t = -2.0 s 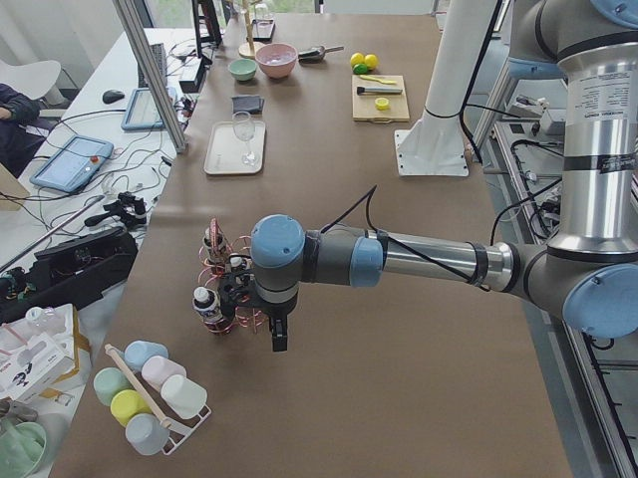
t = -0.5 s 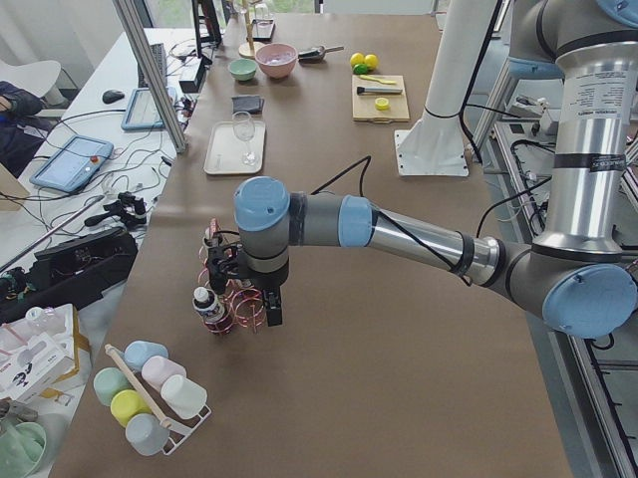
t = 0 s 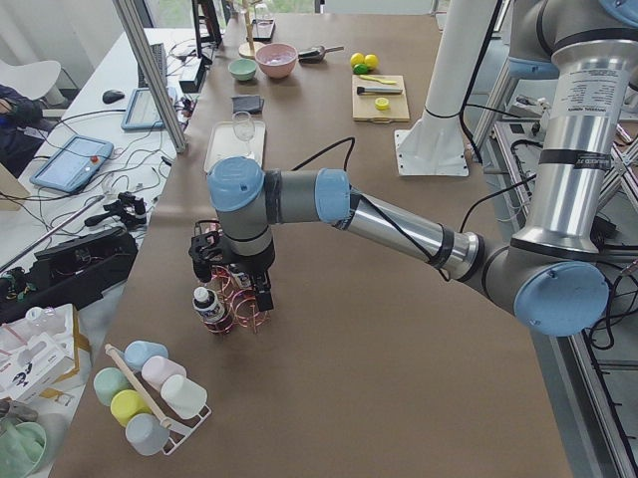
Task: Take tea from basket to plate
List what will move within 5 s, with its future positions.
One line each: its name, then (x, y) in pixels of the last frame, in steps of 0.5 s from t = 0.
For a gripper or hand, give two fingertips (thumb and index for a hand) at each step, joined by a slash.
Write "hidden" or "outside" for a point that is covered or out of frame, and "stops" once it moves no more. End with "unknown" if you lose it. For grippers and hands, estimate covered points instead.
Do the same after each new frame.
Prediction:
robot's left gripper: (266, 307)/(259, 272) (252, 284)/(233, 255) (245, 262)/(211, 245) (238, 257)/(201, 252) (223, 246)/(184, 248) (222, 237)/(184, 241) (231, 237)/(195, 241) (232, 240)/(202, 243) (231, 245)/(205, 248) (229, 241)/(202, 244) (222, 240)/(206, 242)

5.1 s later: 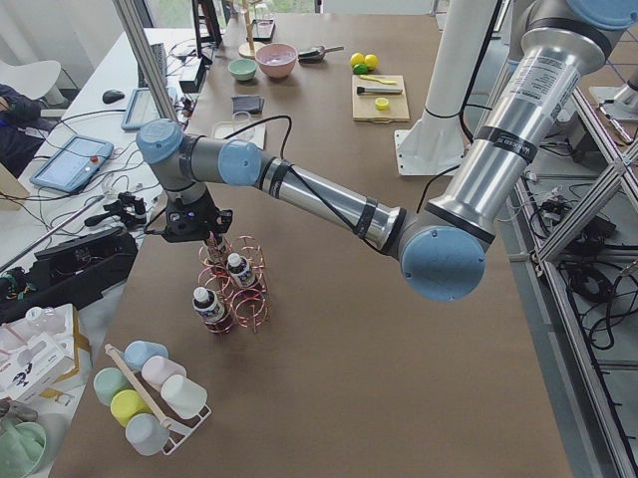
copper wire basket: (233, 283) (237, 272) (240, 261) (244, 250) (270, 220) (278, 208) (282, 196) (295, 173) (306, 164) (318, 155) (324, 147)
tea bottle with white cap: (217, 253) (219, 241) (221, 229) (224, 216) (248, 191) (256, 179) (261, 168) (275, 146) (290, 138) (305, 130) (314, 122)
tea bottle with white cap: (211, 311) (213, 299) (215, 287) (217, 274) (244, 246) (252, 233) (258, 220) (275, 197) (287, 184) (298, 172) (306, 161)
tea bottle with white cap: (244, 276) (248, 265) (252, 255) (256, 244) (281, 214) (290, 202) (294, 191) (307, 168) (318, 159) (330, 151) (336, 143)
robot's left gripper: (222, 241)/(207, 242) (219, 239)/(210, 240) (221, 232)/(212, 232) (231, 196)/(222, 195) (249, 158)/(239, 157) (258, 148)/(248, 146) (269, 141)/(260, 139) (282, 122)/(273, 122) (301, 105)/(293, 105) (317, 97)/(310, 95) (324, 95)/(316, 94)

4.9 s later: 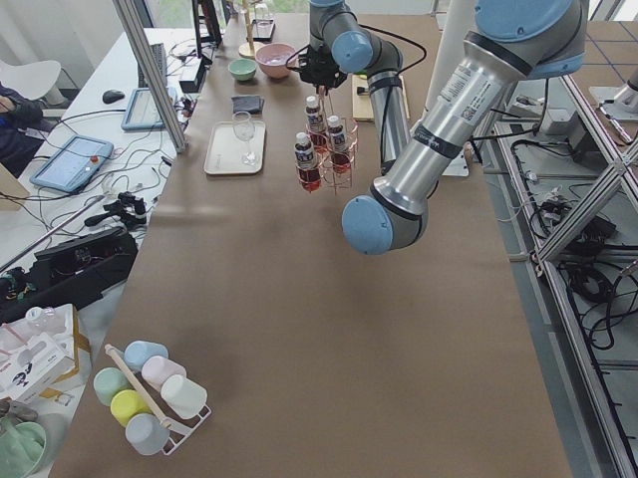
copper wire basket: (326, 148) (319, 143) (313, 139) (308, 134) (314, 133) (321, 131) (324, 131) (321, 132) stops
tea bottle with white cap: (316, 123) (307, 119) (300, 115) (293, 112) (298, 111) stops
tea bottle with white cap: (307, 162) (302, 159) (298, 154) (294, 149) (301, 149) (308, 148) (311, 147) (309, 148) stops
tea bottle with white cap: (338, 144) (330, 140) (324, 135) (319, 130) (324, 128) (329, 126) (332, 125) (330, 127) stops
seated person's hand: (10, 102)/(14, 109) (4, 103)/(8, 109) (10, 106)/(11, 115) (17, 111)/(14, 122) (26, 118)/(21, 129) (35, 125)/(28, 136) (41, 129)/(33, 140) stops
robot's left gripper: (325, 95)/(318, 93) (318, 94)/(311, 93) (314, 86)/(307, 86) (308, 85)/(301, 84) (310, 86)/(304, 86) (314, 87)/(308, 86) stops
robot's right gripper: (325, 9)/(325, 1) (324, 9)/(324, 0) (323, 12)/(322, 4) (324, 21)/(322, 14) (321, 28)/(320, 22) (322, 29)/(322, 22) (326, 27)/(326, 20) (321, 31)/(322, 26) (315, 47)/(318, 44) (307, 61)/(314, 58) (296, 74)/(307, 69)

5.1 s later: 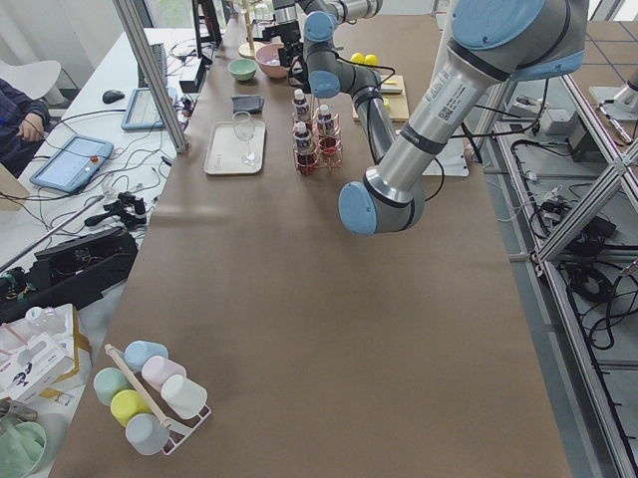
tea bottle with white cap: (302, 113) (302, 113) (302, 113) (302, 113) (302, 113) (303, 110) (305, 106) (306, 101) (305, 94) (299, 85) (288, 80)
robot's right gripper: (291, 79)/(304, 74) (281, 96)/(297, 90) (285, 101)/(301, 95) (292, 102)/(304, 97) (295, 103)/(305, 99) (300, 99)/(306, 97) (307, 91)/(313, 89) (312, 84)/(318, 82) (308, 73)/(315, 71) (301, 54)/(308, 53) (294, 46)/(301, 46)

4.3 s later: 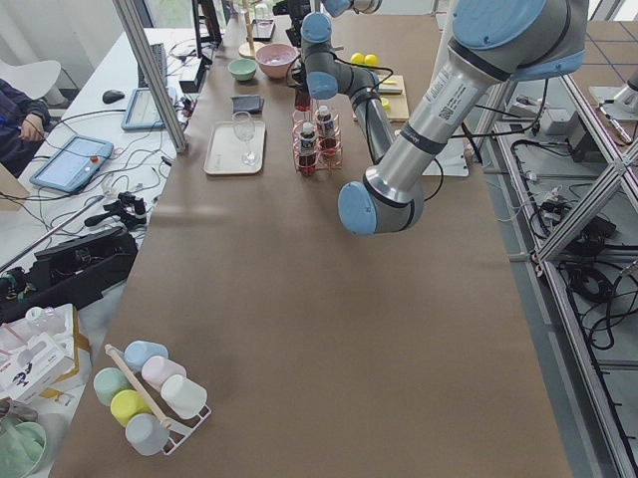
copper wire basket: (317, 134) (315, 131) (313, 127) (309, 125) (297, 127) (293, 140) (291, 160) (280, 185) (269, 210) (258, 234) (242, 243)
tea bottle with white cap: (303, 87) (292, 81) (280, 76) (267, 75) (251, 85) (246, 93) (245, 102) hidden hidden hidden hidden
tea bottle with white cap: (307, 149) (304, 146) (301, 143) (296, 142) (284, 145) (278, 159) (275, 180) (259, 205) (243, 230) (227, 254) (212, 264)
tea bottle with white cap: (326, 130) (324, 126) (322, 122) (318, 120) (307, 123) (304, 135) (303, 154) (292, 180) (280, 206) (268, 231) (252, 239)
robot's left gripper: (314, 88)/(308, 88) (311, 87)/(305, 87) (310, 83)/(304, 83) (309, 77)/(303, 77) (298, 76)/(291, 76) (296, 90)/(288, 90) (287, 109)/(279, 108) (268, 136)/(259, 135) (254, 168)/(245, 165) (240, 190)/(232, 187) (225, 210)/(217, 206)
robot's right gripper: (304, 62)/(310, 61) (297, 47)/(303, 46) (289, 48)/(294, 47) (272, 52)/(275, 51) (255, 64)/(257, 61) (244, 72)/(245, 68) (247, 84)/(248, 79) (246, 87)/(247, 82) (244, 90)/(244, 85) (243, 93)/(243, 88) (244, 95)/(244, 91)

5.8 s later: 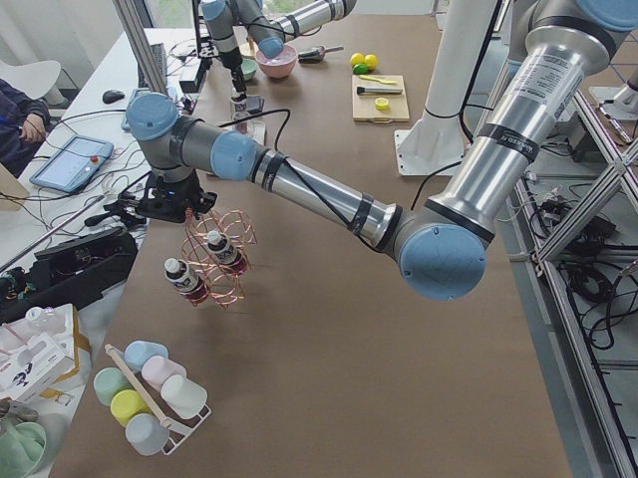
seated person's hand: (43, 130)/(36, 141) (42, 130)/(35, 141) (42, 130)/(35, 141) (33, 122)/(27, 133) (23, 114)/(18, 125) (17, 109)/(16, 118) (11, 104)/(13, 111) (7, 100)/(11, 106) stops
robot's left gripper: (199, 217)/(190, 215) (188, 222)/(179, 221) (186, 224)/(177, 223) (189, 226)/(180, 225) (190, 227)/(181, 226) (191, 225)/(182, 225) (191, 222)/(182, 221) (195, 220)/(176, 218) (202, 217)/(167, 212) (213, 206)/(177, 199) (245, 210)/(213, 195)
robot's right gripper: (243, 98)/(243, 92) (242, 99)/(242, 90) (242, 97)/(242, 89) (254, 85)/(254, 76) (278, 58)/(278, 49) (301, 29)/(301, 20) (320, 15)/(318, 7) (327, 11)/(324, 3) stops

